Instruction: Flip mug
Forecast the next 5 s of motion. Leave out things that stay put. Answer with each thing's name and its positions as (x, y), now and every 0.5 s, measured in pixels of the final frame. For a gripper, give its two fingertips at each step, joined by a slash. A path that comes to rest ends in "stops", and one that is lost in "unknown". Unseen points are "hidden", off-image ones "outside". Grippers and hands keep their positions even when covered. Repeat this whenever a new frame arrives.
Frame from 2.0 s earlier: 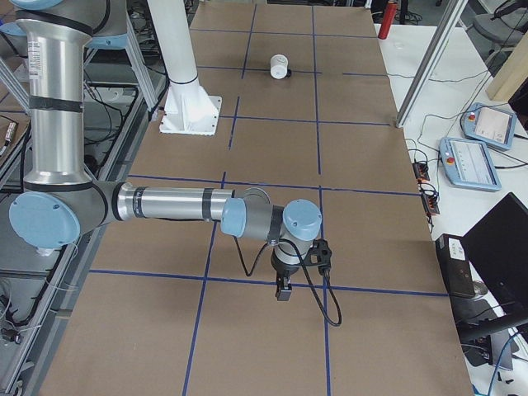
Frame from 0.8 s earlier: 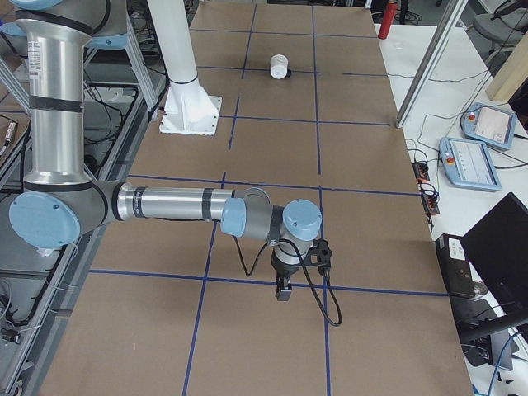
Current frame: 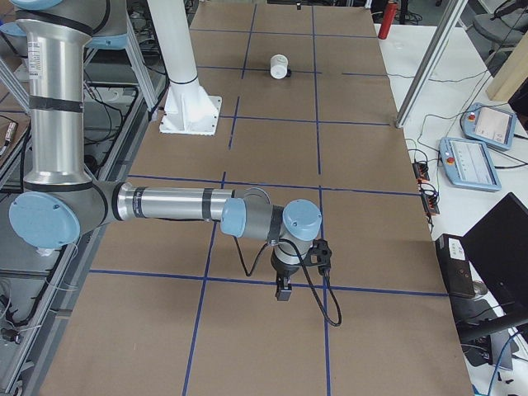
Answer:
white mug: (280, 67) (280, 67) (280, 67) (280, 67) (280, 67) (280, 67) (280, 69) (280, 72) (281, 75) (285, 84) (289, 93)
right gripper: (299, 9)/(299, 7) (293, 23)/(293, 19) (287, 36)/(287, 32) (282, 45)/(283, 41) (280, 52)/(282, 49) (279, 59)/(280, 56) (279, 61)/(280, 59) (278, 64)/(279, 62) (279, 67)/(279, 66) (284, 78)/(284, 78) (289, 88)/(290, 90)

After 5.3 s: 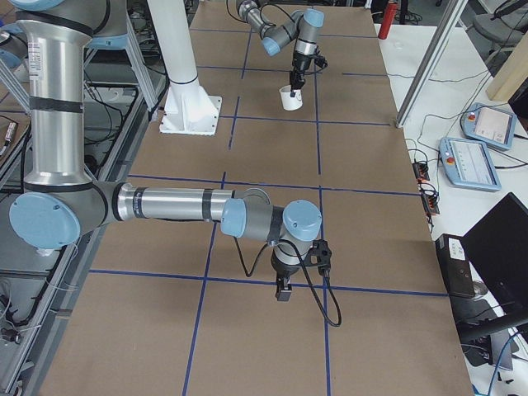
white mug: (291, 98) (286, 103) (280, 108) (275, 112) stops
right gripper: (292, 93)/(293, 97) (287, 98)/(288, 102) (282, 104)/(282, 107) (277, 108)/(277, 112) (285, 81)/(285, 84) (297, 43)/(297, 46) outside outside outside outside outside

